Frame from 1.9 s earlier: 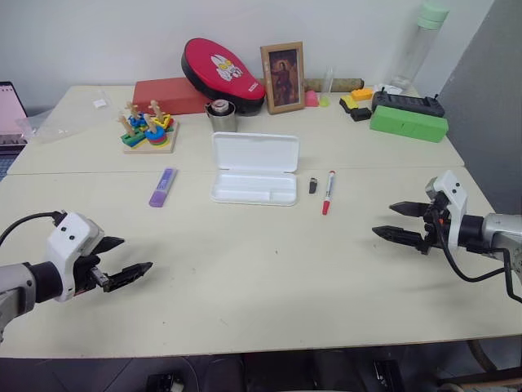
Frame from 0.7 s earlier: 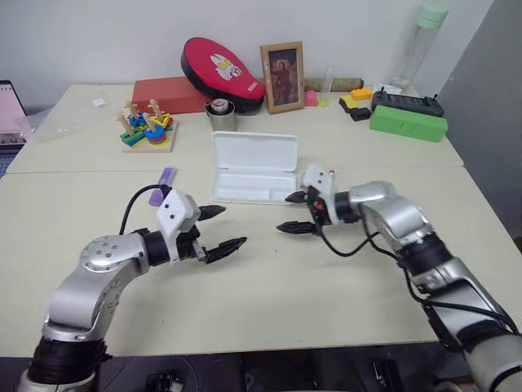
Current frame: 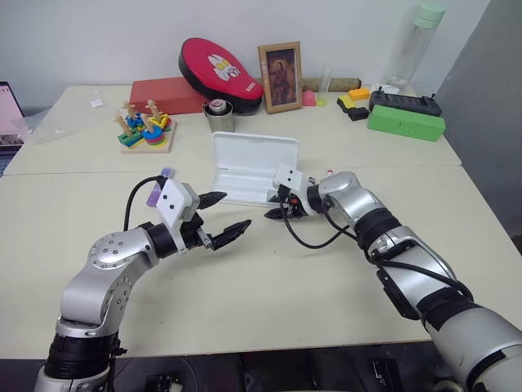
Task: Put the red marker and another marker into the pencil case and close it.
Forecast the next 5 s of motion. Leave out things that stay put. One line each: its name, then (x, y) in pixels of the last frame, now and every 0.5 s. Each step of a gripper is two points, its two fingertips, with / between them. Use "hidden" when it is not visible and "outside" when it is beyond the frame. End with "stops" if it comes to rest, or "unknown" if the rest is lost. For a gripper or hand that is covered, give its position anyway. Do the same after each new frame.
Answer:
white plastic pencil case: (254, 171) (251, 186) (246, 203) (242, 217) (238, 221) stops
red-capped white marker: (328, 193) (328, 193) (328, 193) (328, 193) (328, 193) (328, 193) (331, 164) (271, 187) (232, 220) (235, 226) (236, 229)
left gripper: (228, 194)/(251, 220) (220, 207)/(243, 235) (230, 211)/(251, 241) (252, 204)/(272, 238) (279, 183)/(301, 217) (289, 169)/(313, 201) (268, 169)/(294, 199) (206, 203)/(235, 230) (166, 228)/(198, 252) (140, 212)/(176, 227) (130, 199)/(165, 206)
right gripper: (268, 200)/(263, 215) (268, 218)/(265, 226) (278, 217)/(273, 229) (294, 201)/(285, 225) (323, 198)/(305, 214) (335, 202)/(317, 205) (338, 176)/(329, 178) (285, 190)/(280, 197) (248, 216)/(247, 226) (240, 201)/(236, 228) (232, 155)/(220, 194)

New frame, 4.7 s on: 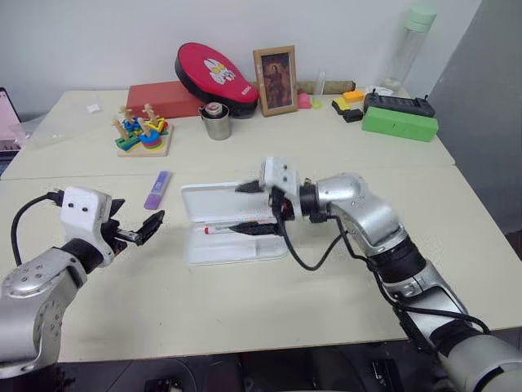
purple highlighter marker: (158, 189) (158, 189) (159, 189) (184, 190) (222, 192) (216, 252) (225, 252) stops
small black eraser: (308, 185) (308, 185) (308, 185) (308, 185) (308, 185) (308, 185) (308, 185) (310, 185) (310, 185) (311, 184) (302, 195)
left gripper: (126, 200)/(164, 211) (133, 199)/(166, 203) (145, 198)/(168, 201) (170, 197)/(183, 204) (204, 194)/(212, 210) (203, 246)/(206, 263) (212, 246)/(213, 263) (249, 190)/(265, 222) (259, 149)/(285, 175) (261, 145)/(290, 169) (256, 171)/(278, 201)
right gripper: (235, 189)/(228, 228) (231, 132)/(214, 172) (231, 121)/(213, 161) (251, 137)/(237, 177) (283, 163)/(278, 204) (283, 182)/(277, 223) (285, 187)/(277, 227) (321, 174)/(299, 197) (319, 179)/(300, 188) (317, 181)/(308, 185) (305, 193)/(299, 197)

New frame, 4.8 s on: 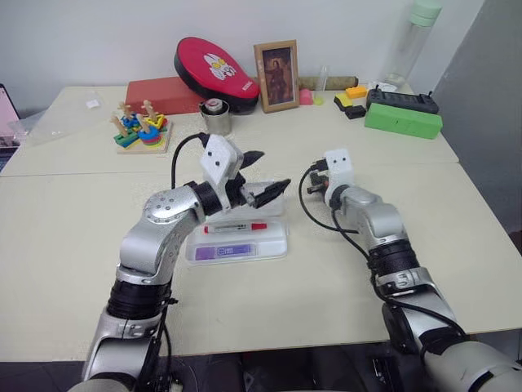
white plastic pencil case: (235, 222) (235, 222) (235, 222) (235, 222) (235, 222) (235, 222) (236, 227) (236, 233) (237, 239) (235, 242) (231, 245)
small black eraser: (315, 178) (282, 220) (267, 244) (270, 245) (269, 245) (268, 245) hidden hidden hidden hidden hidden
left gripper: (265, 153)/(291, 180) (242, 198)/(258, 234) (229, 224)/(239, 265) (231, 215)/(244, 254) (209, 179)/(236, 211) (170, 169)/(207, 191) (171, 177)/(206, 200) (182, 188)/(214, 214) (193, 198)/(222, 228) (194, 201)/(223, 231) (194, 203)/(223, 233)
right gripper: (319, 177)/(312, 180) (283, 217)/(279, 223) (266, 240)/(264, 247) (271, 228)/(269, 252) (259, 177)/(255, 206) (248, 159)/(246, 168) (246, 180)/(246, 183) (248, 207)/(247, 211) (249, 234)/(248, 238) (247, 239)/(247, 243) (244, 244)/(244, 247)

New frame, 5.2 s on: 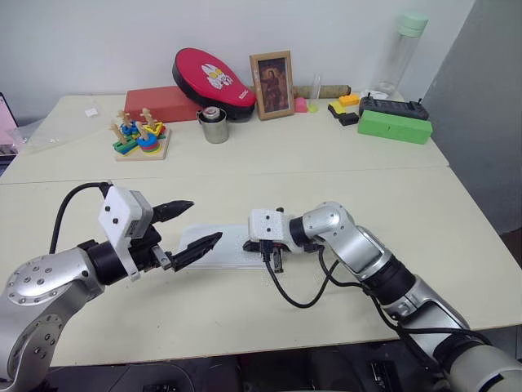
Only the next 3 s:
left gripper: (194, 203)/(223, 233) (188, 212)/(217, 242) (181, 225)/(209, 254) (180, 230)/(209, 259) (186, 232)/(214, 262) (192, 233)/(218, 265) (193, 227)/(220, 258)
right gripper: (243, 245)/(243, 248) (237, 248)/(237, 251) (229, 251)/(228, 255) (221, 256)/(220, 259) (221, 261)/(220, 264) (220, 265)/(220, 269) (222, 265)/(221, 269)

